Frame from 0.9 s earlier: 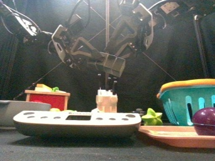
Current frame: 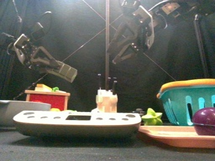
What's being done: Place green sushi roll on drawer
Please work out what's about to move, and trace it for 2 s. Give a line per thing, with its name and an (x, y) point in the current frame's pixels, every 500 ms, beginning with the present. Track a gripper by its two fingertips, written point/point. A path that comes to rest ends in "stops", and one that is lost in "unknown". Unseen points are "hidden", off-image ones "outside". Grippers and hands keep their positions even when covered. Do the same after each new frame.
dark green sushi roll: (61, 71) (58, 79) (54, 85) (54, 87) (53, 87)
left gripper: (59, 67)/(56, 70) (57, 76)/(54, 80) (55, 84)/(52, 89) (54, 87)/(50, 89) (54, 89)/(48, 89)
right gripper: (108, 52)/(114, 63) (108, 54)/(114, 65) (108, 56)/(114, 66) (108, 58)/(114, 68) (108, 58)/(114, 68)

